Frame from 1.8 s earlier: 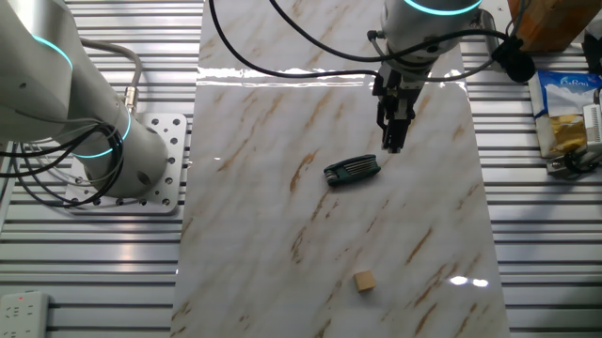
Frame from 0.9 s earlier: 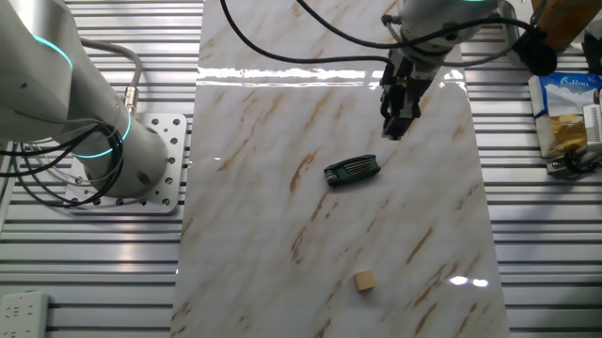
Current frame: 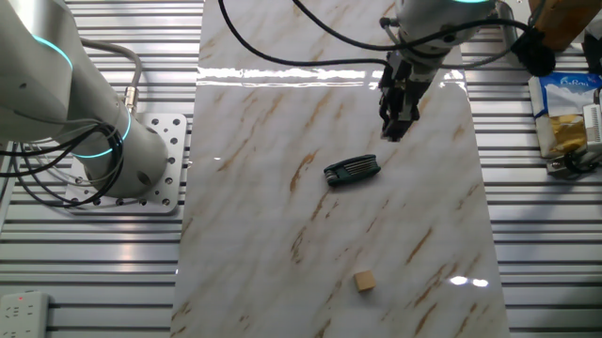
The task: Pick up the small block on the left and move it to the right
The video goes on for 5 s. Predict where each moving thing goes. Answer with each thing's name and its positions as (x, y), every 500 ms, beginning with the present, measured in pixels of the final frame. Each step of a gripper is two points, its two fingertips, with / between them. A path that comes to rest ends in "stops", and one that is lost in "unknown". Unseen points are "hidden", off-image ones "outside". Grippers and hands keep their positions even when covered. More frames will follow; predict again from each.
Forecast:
gripper: (384, 106)/(386, 135) (375, 149)/(377, 170) (383, 195)/(387, 216) (380, 210)/(387, 241) (382, 215)/(386, 237) (381, 214)/(386, 237) (384, 203)/(386, 246) (384, 209)/(384, 242) (381, 221)/(383, 255) (378, 240)/(382, 274) (375, 247)/(380, 281)

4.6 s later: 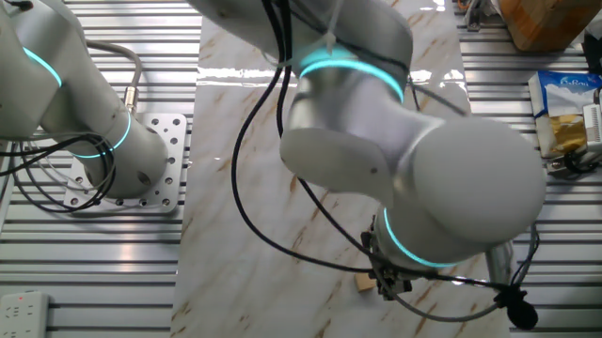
gripper: (377, 245)/(381, 279) (375, 247)/(380, 281) (376, 247)/(380, 282) (375, 247)/(380, 281) (375, 247)/(379, 281) (375, 249)/(380, 283) (380, 260)/(384, 293) (378, 258)/(383, 290) (377, 259)/(382, 291) (377, 265)/(380, 285) (379, 275)/(379, 275)

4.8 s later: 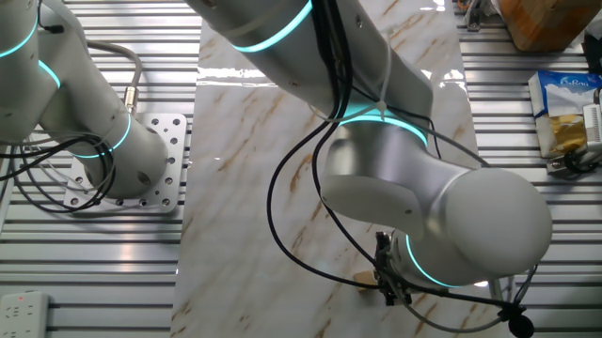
small wooden block: (364, 281) (364, 281) (364, 281) (364, 281) (364, 281) (365, 281) (367, 283) (367, 283) (372, 275) (379, 266) (386, 256)
gripper: (378, 270)/(379, 280) (379, 275)/(379, 275) (378, 273)/(379, 277) (376, 263)/(379, 289) (362, 256)/(368, 298) (362, 262)/(367, 294) (363, 270)/(365, 286) (363, 271)/(365, 285) (366, 269)/(368, 284) (375, 264)/(377, 280) (383, 251)/(385, 266)

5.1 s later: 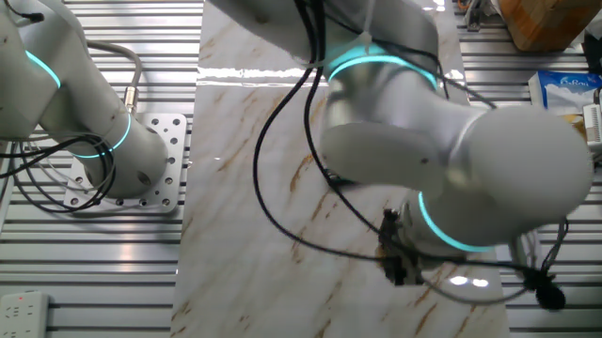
small wooden block: (386, 256) (382, 205) (378, 170) (377, 167) (377, 166) (377, 166) (377, 166) (377, 166) (377, 162) (377, 137) (377, 98)
gripper: (386, 244)/(388, 259) (386, 193)/(387, 206) (376, 161)/(377, 173) (377, 161)/(377, 173) (377, 161)/(377, 173) (376, 161)/(378, 173) (375, 161)/(379, 173) (375, 161)/(379, 173) (376, 159)/(380, 172) (378, 130)/(381, 142) (376, 95)/(378, 106)

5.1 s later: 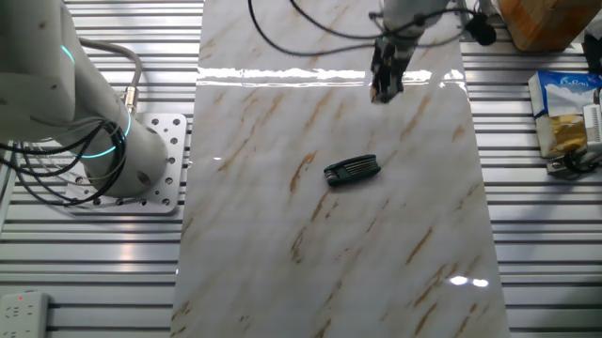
small wooden block: (376, 93) (367, 86) (363, 88) stops
gripper: (376, 90)/(378, 100) (368, 80)/(367, 90) (364, 84)/(363, 94) (362, 85)/(362, 95) (363, 86)/(362, 96) (362, 85)/(362, 95) (362, 81)/(362, 99) (363, 70)/(362, 105) (363, 69)/(362, 101) stops

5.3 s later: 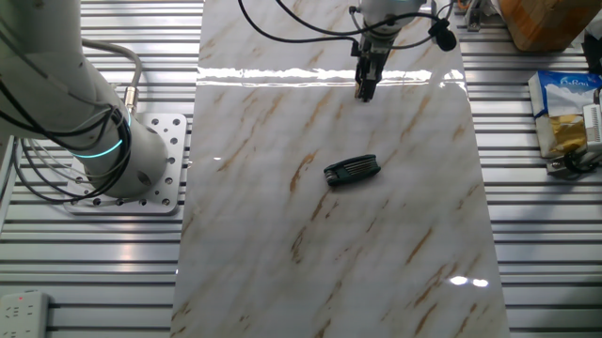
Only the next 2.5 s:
gripper: (363, 68)/(362, 100) (363, 68)/(362, 100) (368, 75)/(369, 106) (381, 100)/(382, 111) (383, 113)/(383, 113) (359, 123)/(359, 123)

